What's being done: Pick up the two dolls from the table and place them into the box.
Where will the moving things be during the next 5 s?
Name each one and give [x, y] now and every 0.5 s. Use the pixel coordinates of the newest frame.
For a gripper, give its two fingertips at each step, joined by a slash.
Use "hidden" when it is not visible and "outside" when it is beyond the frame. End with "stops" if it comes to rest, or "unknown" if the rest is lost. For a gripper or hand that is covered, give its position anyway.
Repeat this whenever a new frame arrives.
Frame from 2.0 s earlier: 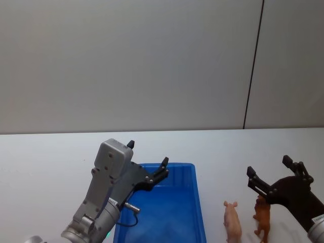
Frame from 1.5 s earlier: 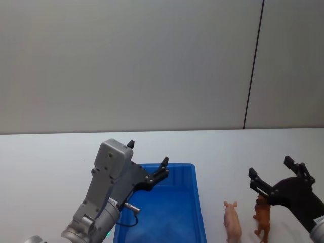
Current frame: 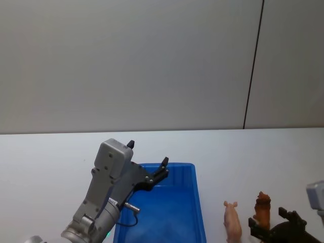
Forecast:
brown toy lion: [262, 218] [262, 211] [262, 203] [250, 185] [232, 160] [199, 175] [163, 199] [158, 201] [155, 202] stops
right gripper: [251, 219]/[281, 208] [255, 215]/[278, 207] [259, 211]/[275, 206] [250, 195]/[263, 190] [231, 171]/[244, 165] [202, 172]/[217, 164] [170, 180]/[187, 168] [183, 181]/[207, 167] [199, 187]/[228, 172] [209, 203]/[239, 191] [212, 216]/[242, 207]

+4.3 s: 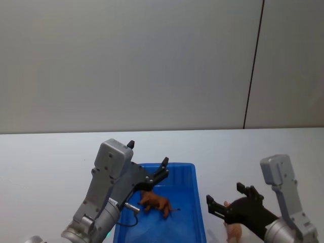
pink toy pig: [232, 223] [232, 223] [232, 223] [232, 217] [233, 198] [215, 176] [187, 200] [177, 207] [174, 206] stops
left gripper: [132, 141]/[167, 158] [132, 141]/[167, 158] [132, 141]/[167, 158] [132, 141]/[167, 158] [132, 141]/[167, 158] [132, 141]/[167, 158] [132, 141]/[167, 158] [132, 141]/[167, 158] [132, 141]/[167, 158] [131, 142]/[166, 158] [122, 147]/[156, 164]
right gripper: [208, 196]/[238, 184] [210, 214]/[241, 203] [216, 221]/[244, 212] [223, 221]/[239, 215] [225, 203]/[240, 198] [207, 182]/[223, 176] [175, 180]/[194, 171] [172, 182]/[196, 168] [181, 184]/[210, 167] [204, 190]/[233, 173] [212, 193]/[241, 176]

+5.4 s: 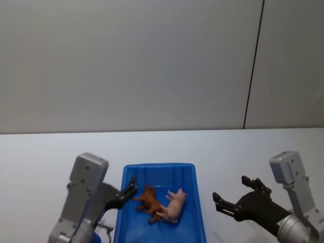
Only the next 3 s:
round blue toy: [90, 241] [90, 241] [90, 241] [90, 241] [89, 238] [88, 232] [104, 197]
left gripper: [100, 160]/[134, 176] [80, 182]/[114, 197] [73, 204]/[107, 218] [72, 222]/[103, 234] [76, 227]/[101, 236] [79, 225]/[100, 231] [97, 189]/[115, 197]

